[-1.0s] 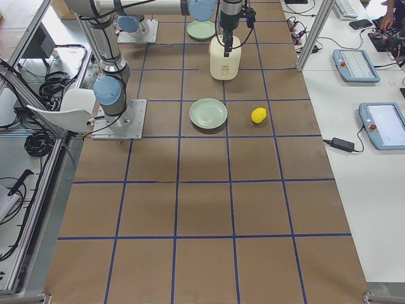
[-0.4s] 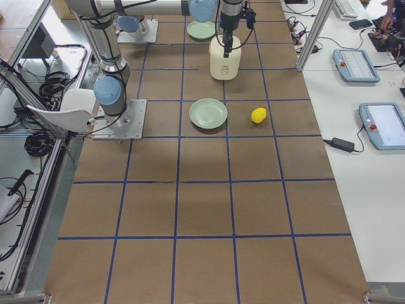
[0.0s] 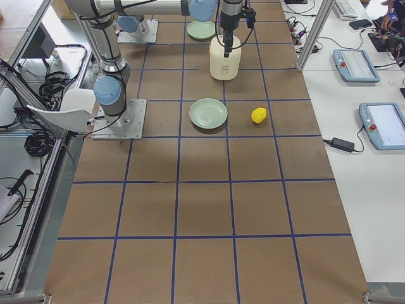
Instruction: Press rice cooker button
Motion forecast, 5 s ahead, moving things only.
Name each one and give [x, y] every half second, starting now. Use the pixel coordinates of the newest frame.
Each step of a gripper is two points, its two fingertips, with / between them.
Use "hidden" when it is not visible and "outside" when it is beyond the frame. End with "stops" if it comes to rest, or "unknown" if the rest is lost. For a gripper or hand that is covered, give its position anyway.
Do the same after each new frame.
black robot gripper: [225, 57]/[228, 57] [226, 50]/[228, 50] [226, 44]/[228, 44] [226, 42]/[228, 42] [226, 42]/[228, 42] [227, 44]/[229, 44] [228, 48]/[230, 48] [229, 51]/[231, 51] stops

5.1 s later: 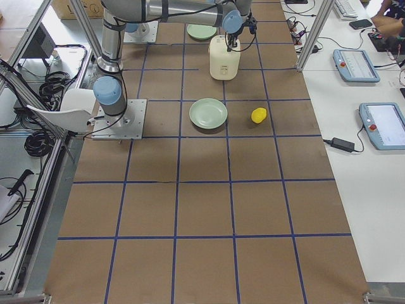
cream rice cooker: [225, 58] [225, 58] [225, 57] [225, 52] stops
black robot gripper: [228, 51]/[230, 51] [227, 52]/[230, 52] [228, 51]/[230, 51] [234, 35]/[237, 35] [236, 32]/[239, 32] [233, 43]/[236, 43] [230, 49]/[232, 49] [226, 50]/[229, 50] [223, 50]/[225, 50] stops

